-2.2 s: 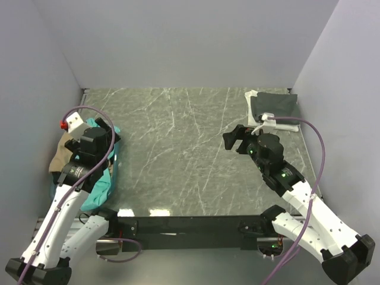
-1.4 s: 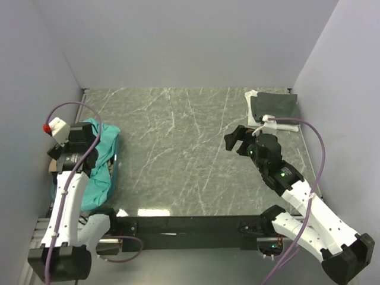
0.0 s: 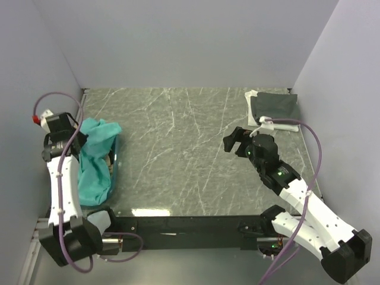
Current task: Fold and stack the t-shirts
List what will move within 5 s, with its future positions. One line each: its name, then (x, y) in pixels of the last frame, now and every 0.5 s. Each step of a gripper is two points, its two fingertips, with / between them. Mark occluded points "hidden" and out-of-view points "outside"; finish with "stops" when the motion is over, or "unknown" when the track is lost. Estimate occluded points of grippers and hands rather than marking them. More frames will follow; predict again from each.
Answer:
teal t-shirt: (94, 160) (147, 135) (191, 136) (203, 154) (203, 154) (206, 153) (217, 150) (224, 148) stops
robot's left gripper: (81, 139)/(81, 139) (121, 74)/(121, 74) (152, 147)/(168, 138) (154, 164)/(171, 157) (166, 160)/(183, 155) (182, 160)/(186, 159) (210, 148)/(211, 148) (193, 147)/(208, 140) (175, 152)/(191, 144) (170, 152)/(186, 144) (169, 155)/(184, 147)
robot's right gripper: (225, 138)/(243, 141) (227, 128)/(245, 132) (231, 135)/(249, 140) (221, 153)/(237, 158) (221, 160)/(237, 165) (221, 160)/(237, 165) (226, 157)/(242, 161) (216, 159)/(233, 159) (199, 160)/(213, 157) (199, 156)/(209, 154) (198, 158)/(207, 156)

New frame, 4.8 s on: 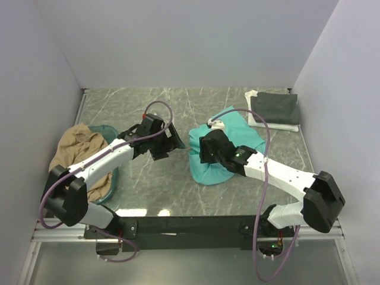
teal t-shirt: (225, 148) (225, 148) (225, 148) (225, 148) (225, 147) (232, 147) (234, 147) (228, 144) (197, 144) (195, 153) (195, 153)
robot's left gripper: (169, 155)/(184, 147) (168, 156)/(184, 147) (167, 157)/(183, 148) (167, 157)/(183, 148) (167, 158)/(183, 151) (184, 164)/(198, 160) (204, 161)/(207, 160) (195, 145)/(195, 145) (175, 132)/(175, 132) (166, 150)/(178, 147) (166, 171)/(176, 170)
robot's right gripper: (200, 155)/(210, 154) (197, 162)/(206, 160) (199, 159)/(209, 158) (206, 157)/(206, 157) (243, 138)/(243, 138) (281, 143)/(281, 143) (276, 146)/(276, 146) (277, 137)/(277, 137) (277, 132)/(277, 132) (272, 142)/(272, 142) (270, 141)/(270, 141)

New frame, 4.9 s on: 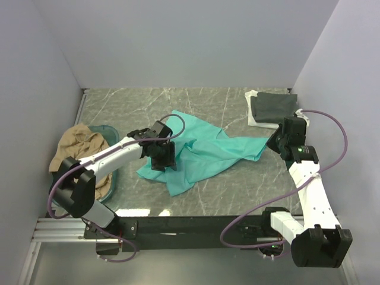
teal t-shirt: (195, 153) (195, 153) (193, 153) (192, 153) (193, 153) (194, 154) (195, 154) (195, 155) (195, 155) (191, 152) (186, 149)
robot's left gripper: (165, 171)/(176, 169) (162, 174)/(172, 173) (150, 159)/(160, 158) (149, 144)/(160, 141) (159, 159)/(170, 156) (166, 165)/(177, 162) (172, 168)/(183, 167) (172, 159)/(185, 158) (176, 172)/(188, 172) (164, 172)/(175, 171) (147, 159)/(159, 157)
robot's right gripper: (270, 141)/(270, 141) (270, 142)/(270, 142) (268, 145)/(268, 145) (269, 145)/(269, 145) (268, 148)/(268, 148) stops

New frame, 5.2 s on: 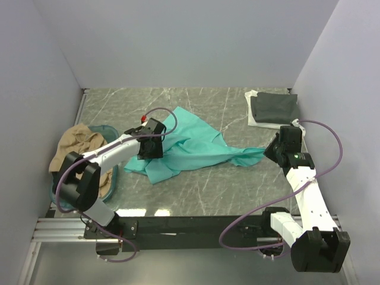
robot's left gripper: (146, 158)/(158, 157) (147, 159)/(159, 158) (146, 166)/(156, 165) (147, 162)/(147, 162) (137, 141)/(137, 141) (128, 135)/(143, 131) (147, 149)/(162, 147) (154, 163)/(163, 162) (151, 162)/(160, 160) (149, 159)/(158, 157) (153, 159)/(158, 158)

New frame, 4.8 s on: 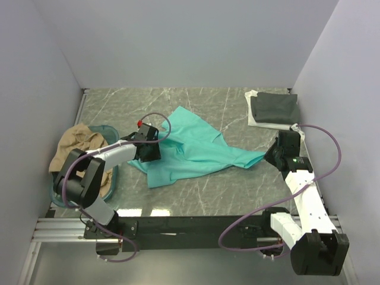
teal t-shirt: (186, 150) (185, 150) (185, 150) (189, 122) (203, 90) (219, 109) (218, 111) (220, 95) (223, 112) (224, 144) (218, 154)
robot's left gripper: (151, 160)/(159, 158) (153, 159)/(155, 158) (149, 153)/(149, 153) (141, 87)/(141, 87) (123, 48)/(123, 48) (126, 60)/(126, 60) (144, 77)/(144, 77) (128, 70)/(128, 70) (101, 76)/(101, 76) (130, 81)/(130, 81) (136, 103)/(150, 97)
robot's right gripper: (268, 156)/(268, 156) (268, 156)/(268, 156) (268, 155)/(268, 155) (275, 106)/(275, 106) (311, 61)/(311, 61) (321, 51)/(321, 51) (286, 59)/(286, 59) (313, 49)/(313, 49) (375, 53)/(375, 53) (311, 33)/(311, 33) (257, 82)/(273, 88)

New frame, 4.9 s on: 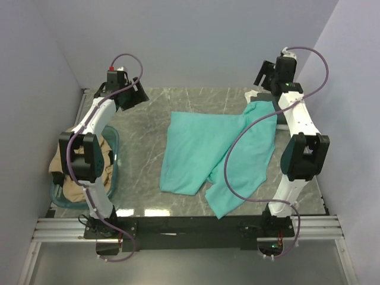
teal t-shirt: (218, 154) (218, 155) (218, 155) (209, 155) (201, 154) (197, 154) stops
robot's left gripper: (135, 105)/(149, 99) (174, 122)/(188, 118) (177, 143)/(190, 137) (167, 144)/(180, 137) (149, 137)/(162, 130) (140, 134)/(153, 127) (140, 135)/(154, 129) (141, 127)/(156, 121) (149, 140)/(164, 135) (147, 147)/(162, 142) (148, 149)/(163, 144)
robot's right gripper: (257, 80)/(273, 85) (251, 103)/(267, 110) (238, 129)/(252, 136) (226, 140)/(239, 145) (218, 143)/(232, 148) (217, 139)/(231, 143) (225, 130)/(235, 133) (229, 135)/(243, 139) (226, 144)/(239, 148) (225, 147)/(238, 152) (228, 143)/(240, 148)

